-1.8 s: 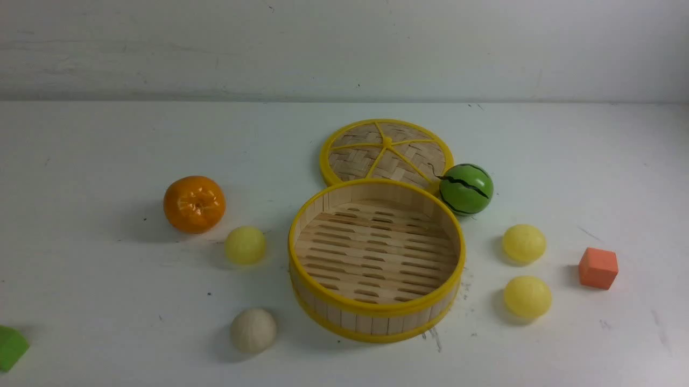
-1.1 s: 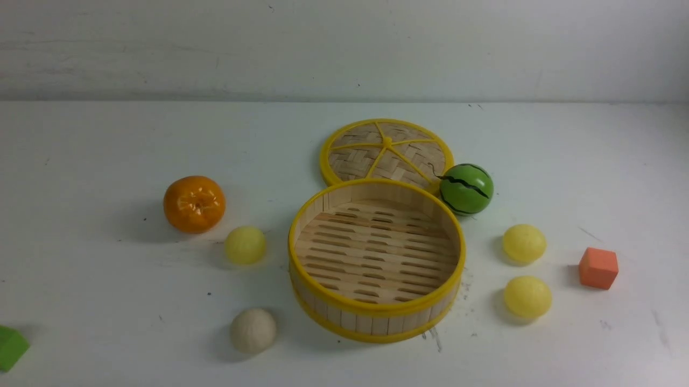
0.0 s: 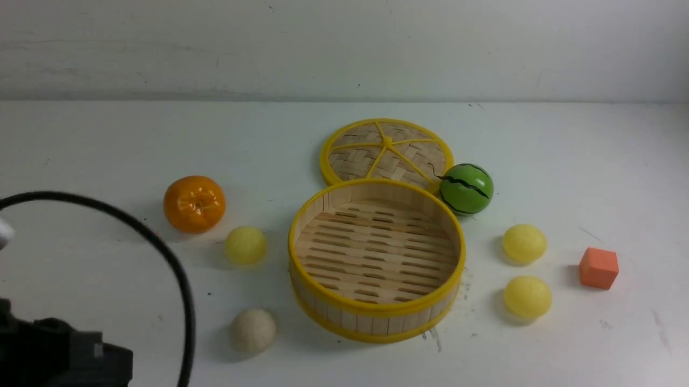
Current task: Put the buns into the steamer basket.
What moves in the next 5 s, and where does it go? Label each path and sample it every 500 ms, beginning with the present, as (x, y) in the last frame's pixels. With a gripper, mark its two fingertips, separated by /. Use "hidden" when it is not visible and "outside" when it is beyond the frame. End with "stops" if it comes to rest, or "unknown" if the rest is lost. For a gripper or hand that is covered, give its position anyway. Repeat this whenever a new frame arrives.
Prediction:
white bun: (253, 330) (253, 330) (253, 330) (255, 326) (260, 317) (308, 255) (335, 220) stops
robot's left gripper: (125, 355)/(125, 355) (265, 336)/(265, 336) (256, 300)/(264, 302) (264, 311)/(280, 314) (271, 315)/(271, 315) (344, 195)/(344, 195) (352, 210)/(359, 213) (285, 166)/(290, 168) (254, 217)/(262, 218) (253, 232)/(271, 236) (259, 234)/(259, 234)

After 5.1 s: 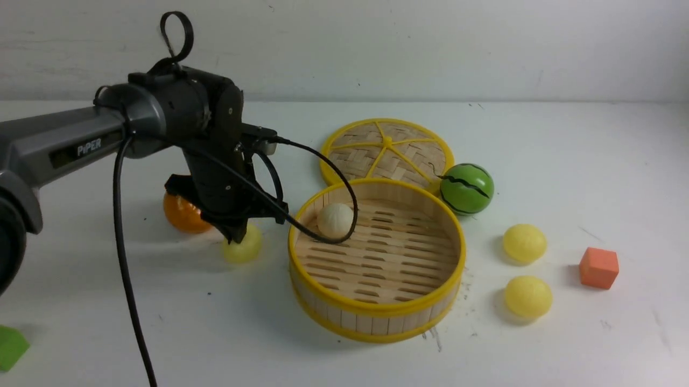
yellow bun: (241, 243) (346, 249) (339, 269) stops
yellow bun: (526, 298) (526, 298) (526, 298) (526, 298) (526, 298) (526, 298) (526, 298) (526, 298) (526, 298) (526, 298) (527, 278)
robot's left gripper: (255, 230)/(255, 230) (359, 230)/(359, 230) (343, 245)/(369, 258) (260, 159)/(262, 160) (145, 350)/(145, 350) outside outside stops
robot's right gripper: outside outside outside outside outside outside (622, 333)/(630, 333) (518, 302)/(534, 301) (517, 284)/(540, 283) (516, 284)/(538, 283) (530, 291)/(531, 290)

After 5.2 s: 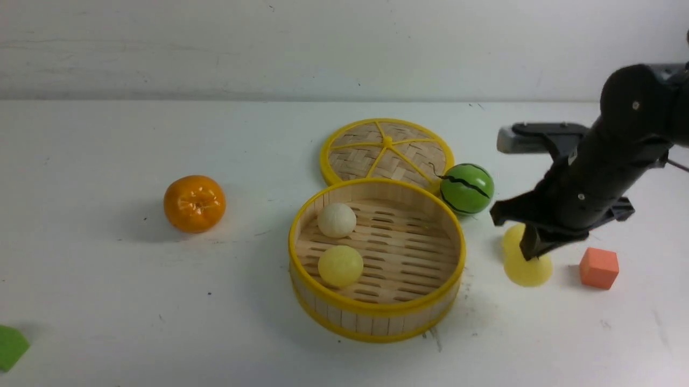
yellow bun: (527, 264) (419, 222) (392, 227) (392, 226) (392, 226) (392, 226) (392, 226) (392, 226) hidden (392, 226) (392, 226)
yellow bun: (523, 244) (523, 244) (523, 244) (523, 244) (524, 245) (524, 245) (524, 236) (455, 238) (400, 255) (394, 262) (394, 261)
robot's right gripper: (524, 257)/(525, 256) (404, 204)/(407, 204) (395, 194)/(434, 189) (535, 225)/(549, 224) (521, 233)/(544, 234) (512, 234)/(535, 236) (521, 238)/(523, 238) (463, 219)/(464, 218) (391, 256)/(401, 253) (419, 231)/(464, 221) (495, 250)/(495, 250)

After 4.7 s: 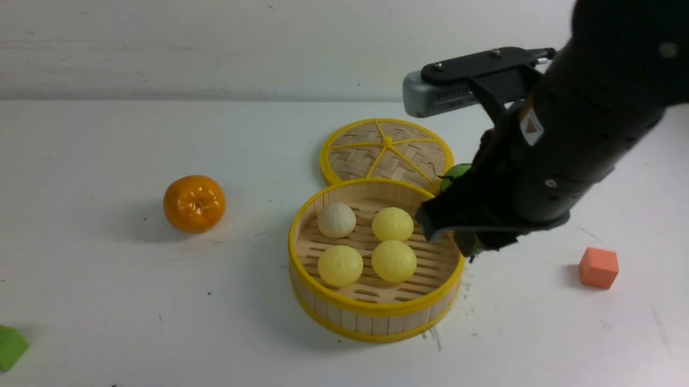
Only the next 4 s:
robot's left gripper: outside outside outside outside outside (32, 381)/(32, 381) outside stops
robot's right gripper: (453, 242)/(479, 233) (527, 244)/(527, 244) outside outside stops

